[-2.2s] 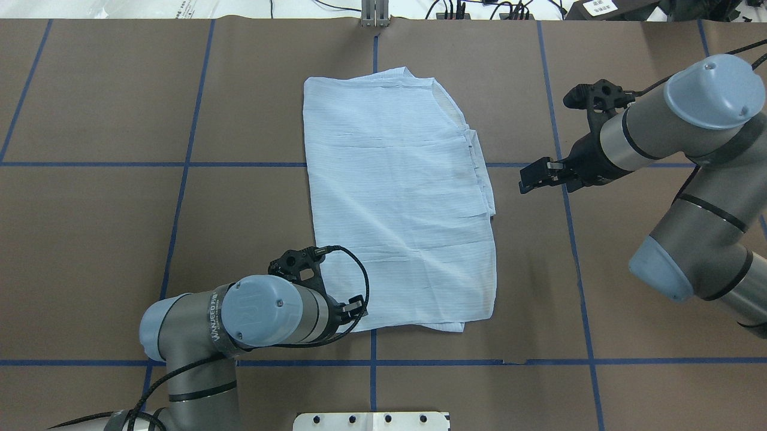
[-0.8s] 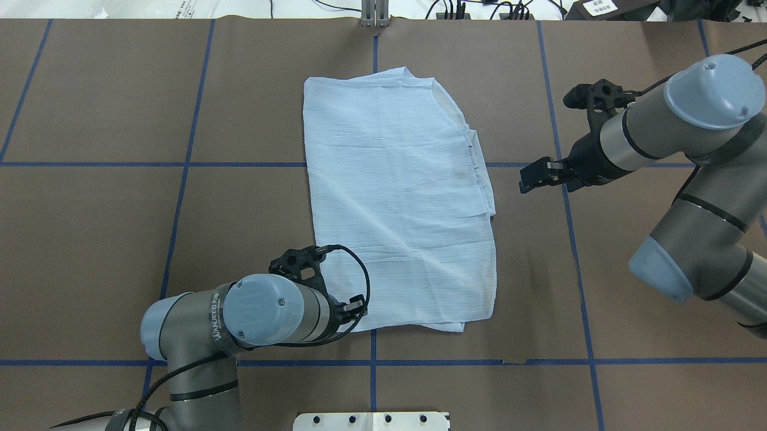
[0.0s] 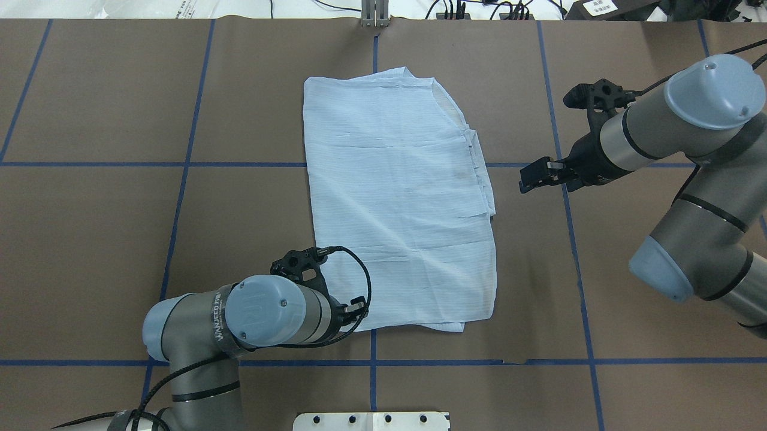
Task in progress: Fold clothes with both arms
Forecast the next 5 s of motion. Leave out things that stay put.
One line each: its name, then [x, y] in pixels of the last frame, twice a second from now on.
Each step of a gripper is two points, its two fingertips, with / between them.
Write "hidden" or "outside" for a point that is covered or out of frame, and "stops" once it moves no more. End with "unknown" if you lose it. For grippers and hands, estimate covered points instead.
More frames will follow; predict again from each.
robot's left gripper: [332, 324]/[356, 315] [347, 320]/[348, 319] [347, 313]/[348, 313] stops
robot's right gripper: [522, 188]/[565, 187] [521, 188]/[564, 187] [493, 208]/[537, 218] [441, 266]/[484, 286] [429, 299]/[471, 322] [432, 302]/[474, 325] [433, 304]/[474, 326] [434, 307]/[473, 328] [439, 312]/[462, 324] [448, 317]/[448, 317] [442, 314]/[443, 314]

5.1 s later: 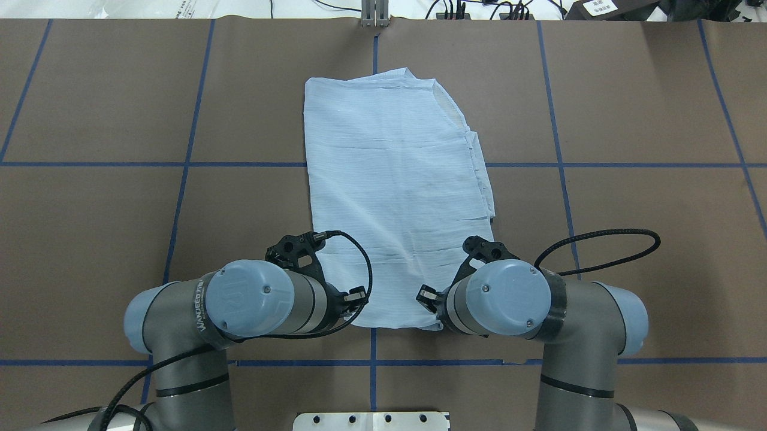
light blue shirt: [399, 204] [397, 220] [395, 251] [392, 263] [394, 237] [392, 231] [392, 222] [392, 214] [390, 208] [388, 205] [388, 202]
robot's left gripper: [347, 310]/[348, 309] [343, 325]/[344, 325] [340, 348]/[340, 348] [327, 357]/[328, 357] [321, 286]/[322, 285] [319, 226]/[320, 226] [325, 179]/[325, 179] [324, 150]/[324, 150] [319, 137]/[319, 137] [318, 135]/[326, 132] [267, 130]/[304, 110]
robot's right gripper: [442, 314]/[442, 314] [435, 323]/[436, 323] [431, 359]/[432, 359] [433, 344]/[434, 344] [426, 262]/[426, 262] [416, 213]/[417, 213] [410, 175]/[411, 175] [413, 161]/[413, 162] [405, 148]/[405, 149] [402, 137]/[414, 144] [387, 123]/[426, 144]

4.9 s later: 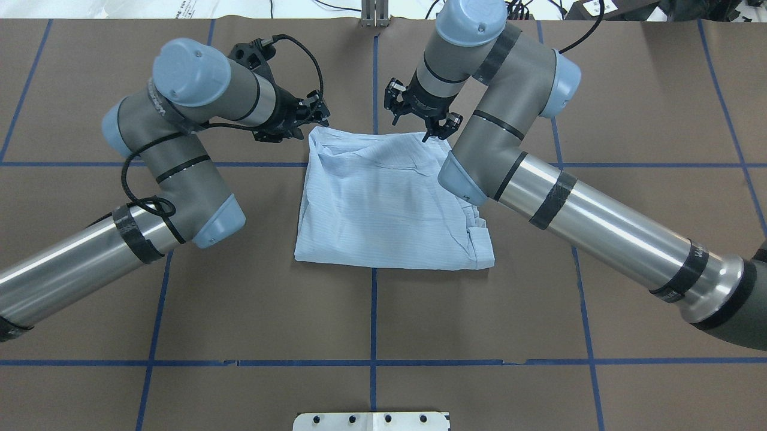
robot's left gripper: [279, 130]/[311, 114] [195, 125]/[236, 112] [41, 110]/[86, 114] outside outside outside outside outside outside outside outside
robot's right gripper: [390, 121]/[427, 141] [395, 132]/[436, 142] [490, 121]/[535, 116] [658, 133]/[705, 123] [763, 138]/outside outside outside outside outside outside outside

